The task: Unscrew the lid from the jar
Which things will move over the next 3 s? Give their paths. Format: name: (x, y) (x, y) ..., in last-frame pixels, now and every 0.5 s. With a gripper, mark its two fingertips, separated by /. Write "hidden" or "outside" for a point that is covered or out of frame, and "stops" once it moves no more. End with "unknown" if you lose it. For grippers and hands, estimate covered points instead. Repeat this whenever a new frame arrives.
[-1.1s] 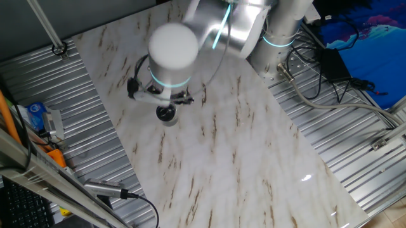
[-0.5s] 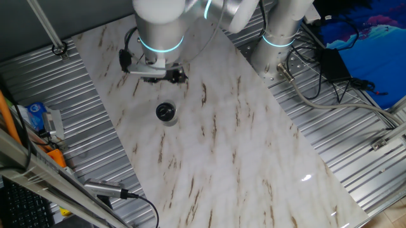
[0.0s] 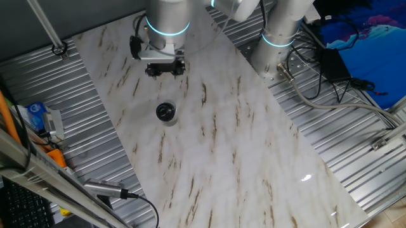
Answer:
gripper: (174, 77)/(155, 78) (173, 78)/(156, 77) (171, 77)/(155, 74) (150, 72)/(134, 69) (144, 70)/(127, 71) (143, 71)/(127, 71) (132, 66)/(115, 64)

